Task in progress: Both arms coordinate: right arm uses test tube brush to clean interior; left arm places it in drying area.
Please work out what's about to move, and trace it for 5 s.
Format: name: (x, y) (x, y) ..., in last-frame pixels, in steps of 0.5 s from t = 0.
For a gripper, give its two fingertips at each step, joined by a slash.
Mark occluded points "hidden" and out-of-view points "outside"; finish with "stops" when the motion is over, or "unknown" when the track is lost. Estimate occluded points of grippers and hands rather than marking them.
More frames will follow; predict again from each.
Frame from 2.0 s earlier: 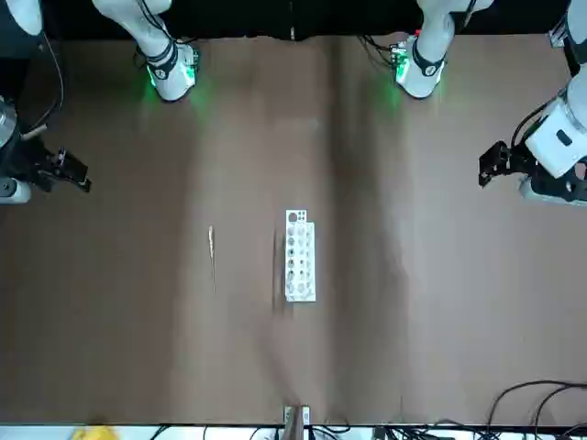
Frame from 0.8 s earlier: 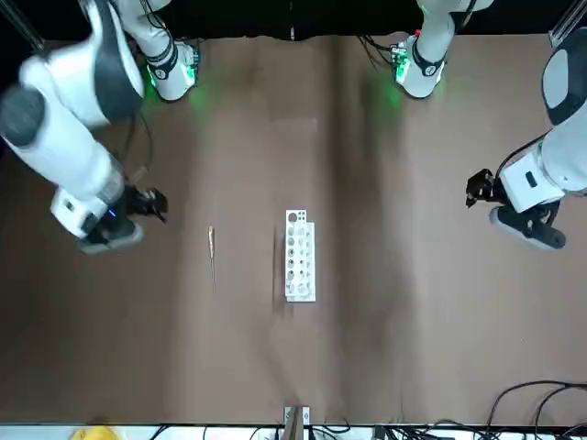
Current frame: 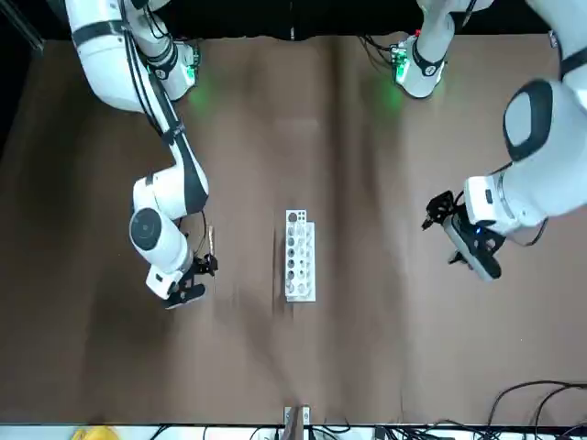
thin test tube brush: (212, 258) (212, 258) (212, 258) (213, 258) (215, 258) (208, 258) (213, 260) (222, 263) (231, 265) (250, 259) (266, 248)
left gripper: (214, 275)/(204, 271) (224, 268)/(204, 270) (227, 269)/(204, 270) (223, 270)/(210, 271) (219, 272)/(215, 271) (217, 274)/(213, 272) (222, 274)/(219, 271) (229, 273)/(228, 270) (236, 273)/(236, 269) (254, 263)/(254, 260) (269, 253)/(269, 248)
right gripper: (423, 227)/(449, 262) (400, 235)/(410, 280) (372, 247)/(376, 293) (360, 258)/(365, 303) (345, 263)/(350, 306) (334, 262)/(339, 304) (329, 262)/(333, 304) (326, 264)/(329, 305) (324, 266)/(327, 306) (332, 273)/(336, 314) (332, 274)/(336, 314)

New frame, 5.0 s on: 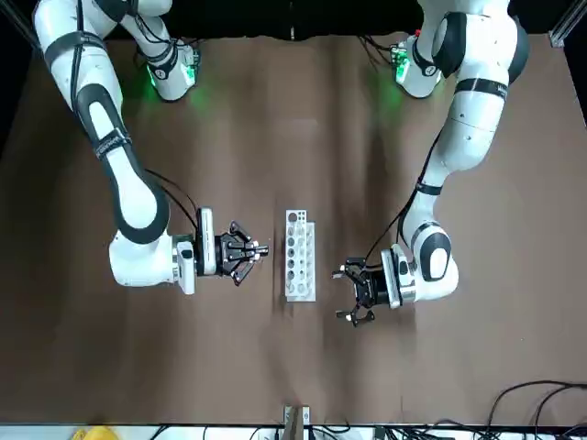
thin test tube brush: (266, 248) (274, 248) (282, 247) (288, 248) (290, 251) (290, 252) (290, 253) (290, 255) (290, 257) stops
left gripper: (269, 253)/(269, 248) (277, 252)/(277, 248) (285, 252)/(285, 247) (291, 252)/(291, 247) (293, 254)/(293, 250) (293, 255)/(293, 251) (293, 256)/(293, 252) (293, 258)/(293, 253) (293, 260)/(293, 255) stops
right gripper: (332, 274)/(336, 314) (333, 274)/(336, 315) (333, 275)/(337, 315) (334, 275)/(337, 315) (333, 274)/(336, 315) (332, 273)/(336, 314) (331, 273)/(335, 313) (331, 272)/(334, 312) (330, 271)/(333, 311) (327, 269)/(329, 308) (322, 267)/(325, 306)

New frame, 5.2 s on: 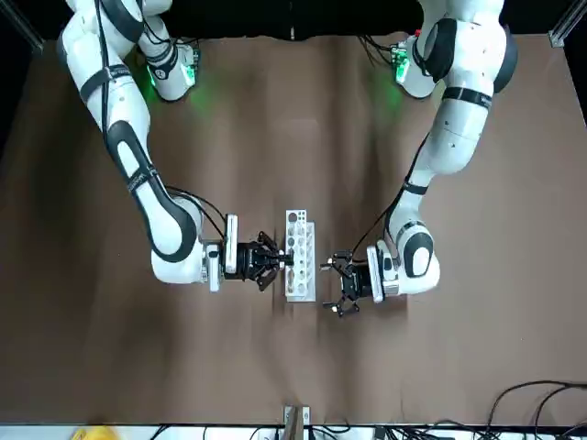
thin test tube brush: (290, 260) (290, 262) (290, 264) (289, 265) (288, 262) (286, 256) (284, 252) (277, 252) (263, 257) (250, 259) (236, 261)
left gripper: (293, 262)/(293, 258) (294, 265)/(294, 261) (294, 267)/(294, 262) (291, 268)/(291, 264) (290, 264)/(290, 260) (288, 259)/(288, 254) (286, 255)/(286, 250) (279, 256)/(279, 252) (266, 263)/(266, 258) (254, 268)/(254, 263) (241, 273)/(241, 268)
right gripper: (320, 266)/(323, 305) (316, 263)/(319, 302) (316, 263)/(318, 302) (313, 261)/(315, 300) (311, 261)/(314, 300) (310, 261)/(313, 300) (307, 260)/(310, 299) (302, 258)/(305, 296) (297, 256)/(299, 294) (293, 262)/(295, 294) (289, 268)/(291, 293)

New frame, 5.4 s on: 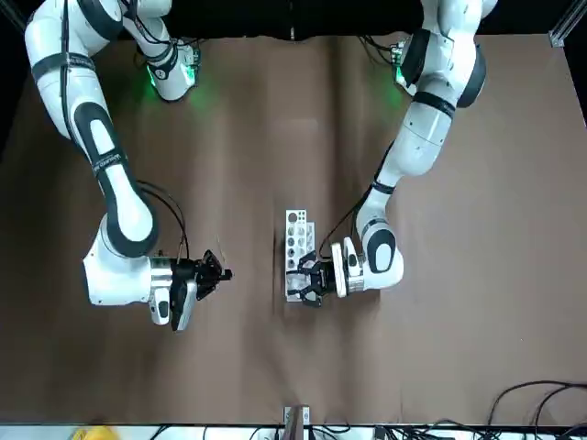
thin test tube brush: (226, 262) (228, 268) (232, 268) (236, 266) (237, 263) (240, 259) stops
clear glass test tube: (291, 278) (291, 278) (291, 278) (291, 279) (289, 285) (290, 286) (294, 278) (299, 267) (305, 255) stops
left gripper: (231, 277)/(231, 272) (231, 283)/(230, 278) (234, 282)/(232, 279) (238, 279)/(233, 276) (239, 275)/(234, 273) (242, 273)/(231, 272) (219, 266)/(208, 263) (182, 254)/(177, 250) (146, 243)/(145, 236) (119, 211)/(119, 204) (92, 175)/(94, 169)
right gripper: (286, 272)/(288, 292) (290, 275)/(287, 290) (292, 277)/(287, 290) (292, 279)/(287, 291) (289, 282)/(286, 295) (287, 285)/(288, 297) (291, 280)/(293, 291) (297, 272)/(297, 280) (303, 263)/(302, 270) (305, 261)/(305, 269) (307, 259)/(307, 269)

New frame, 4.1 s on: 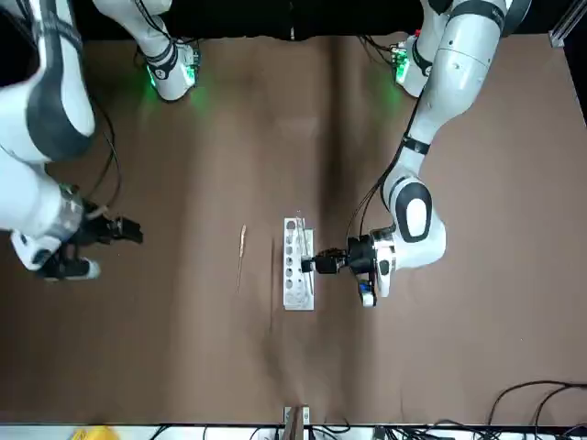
clear glass test tube: (305, 254) (307, 256) (309, 258) (309, 267) (312, 280) (311, 282) (311, 284) (312, 286) (313, 288) (309, 285) (308, 286)
left gripper: (141, 241)/(141, 235) (115, 206)/(116, 199) (89, 170)/(91, 164) (90, 160)/(92, 154) (93, 156)/(94, 149) stops
right gripper: (304, 262)/(303, 269) (305, 260)/(305, 269) (307, 258)/(307, 269) (307, 267)/(306, 277) (311, 279)/(309, 291) (310, 281)/(309, 293) (310, 283)/(308, 295) (311, 284)/(309, 297) (313, 286)/(310, 298) (309, 283)/(306, 294) (307, 283)/(305, 295)

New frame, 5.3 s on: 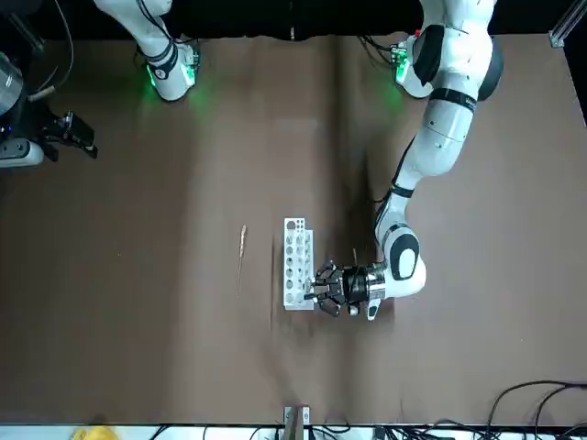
right gripper: (307, 284)/(305, 297) (310, 288)/(308, 300) (310, 288)/(308, 300) (309, 286)/(306, 299) (309, 286)/(306, 299) (310, 285)/(307, 298) (310, 285)/(307, 297) (308, 277)/(311, 307) (327, 278)/(329, 315) (379, 263)/(380, 287) (435, 245)/(437, 254)

